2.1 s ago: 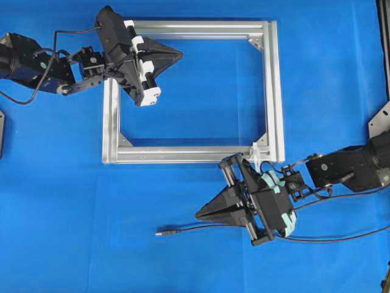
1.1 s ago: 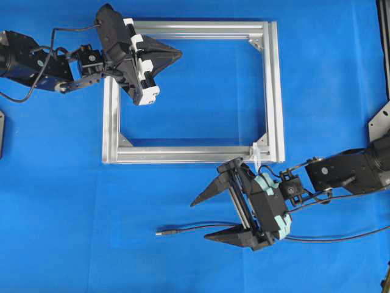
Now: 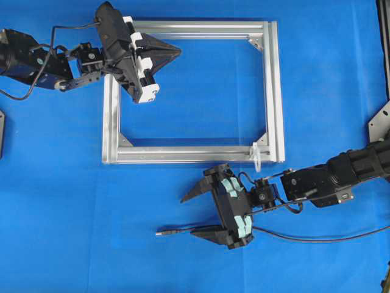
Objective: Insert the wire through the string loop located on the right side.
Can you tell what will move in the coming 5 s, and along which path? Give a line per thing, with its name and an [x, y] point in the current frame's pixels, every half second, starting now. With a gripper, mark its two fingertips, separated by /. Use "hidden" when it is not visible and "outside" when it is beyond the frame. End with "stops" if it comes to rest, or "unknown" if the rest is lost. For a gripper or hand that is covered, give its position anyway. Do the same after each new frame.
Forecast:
black wire with plug: [272, 234] [271, 219] [272, 218] [272, 218] [272, 217] [272, 217] [274, 216] [288, 205] [314, 183] [329, 170] [329, 157]
robot's right gripper: [191, 239]/[181, 200] [185, 221]/[184, 219] [186, 220]/[186, 219] [189, 220]/[188, 219] [189, 219]/[188, 218] [189, 219]/[189, 218] [189, 219]/[188, 218] [214, 209]/[213, 208] [276, 186]/[276, 185] [307, 178]/[307, 177] [303, 159]/[303, 158]

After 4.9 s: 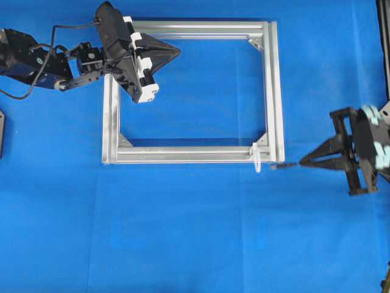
black wire with plug: [329, 159] [329, 145] [329, 145] [329, 145] [329, 145] [321, 150] [313, 156] [310, 157] stops
robot's left gripper: [178, 51]/[179, 53] [178, 51]/[179, 53] [178, 51]/[179, 53] [178, 51]/[179, 54] [178, 51]/[179, 53] [178, 51]/[179, 53] [178, 51]/[179, 54] [178, 52]/[179, 54] [188, 98]/[189, 101] [186, 137]/[186, 140] [211, 139]/[211, 142]
robot's right gripper: [304, 165]/[304, 164] [302, 151]/[302, 150] [302, 151]/[302, 150] [302, 151]/[302, 150] [302, 151]/[302, 150] [296, 152]/[296, 151] [262, 154]/[262, 153] [258, 155]/[258, 154] stops

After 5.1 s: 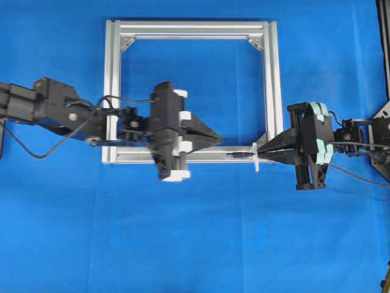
black wire with plug: [310, 157] [310, 157] [310, 157] [310, 157] [310, 157] [310, 157] [310, 157] [310, 159] [310, 160] [286, 164] [262, 167]
robot's left gripper: [222, 140]/[222, 143] [248, 145]/[249, 148] [241, 137]/[241, 178] [240, 144]/[240, 181] [241, 144]/[241, 181] [241, 144]/[241, 181] [240, 148]/[241, 177] [242, 157]/[242, 163] [242, 158]/[242, 164] [210, 154]/[210, 160] [140, 147]/[139, 153]
robot's right gripper: [258, 155]/[258, 154] [258, 155]/[258, 154] [258, 155]/[258, 154] [258, 155]/[258, 154] [258, 155]/[258, 154] [258, 155]/[258, 154] [258, 155]/[258, 154] [258, 156]/[258, 155] [262, 168]/[261, 143] [269, 177]/[267, 137] [272, 176]/[270, 136]

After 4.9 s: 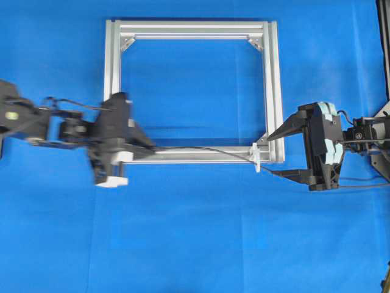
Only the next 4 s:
black wire with plug: [266, 168] [247, 165] [243, 164] [251, 161] stops
robot's left gripper: [152, 148]/[152, 154] [108, 147]/[108, 153] [102, 154]/[101, 160] [103, 141]/[99, 174] [110, 139]/[106, 172] [113, 137]/[108, 171] stops
robot's right gripper: [272, 176]/[269, 136] [272, 176]/[270, 136] [272, 176]/[269, 136] [272, 176]/[269, 136] [278, 172]/[275, 129] [287, 167]/[283, 123] stops

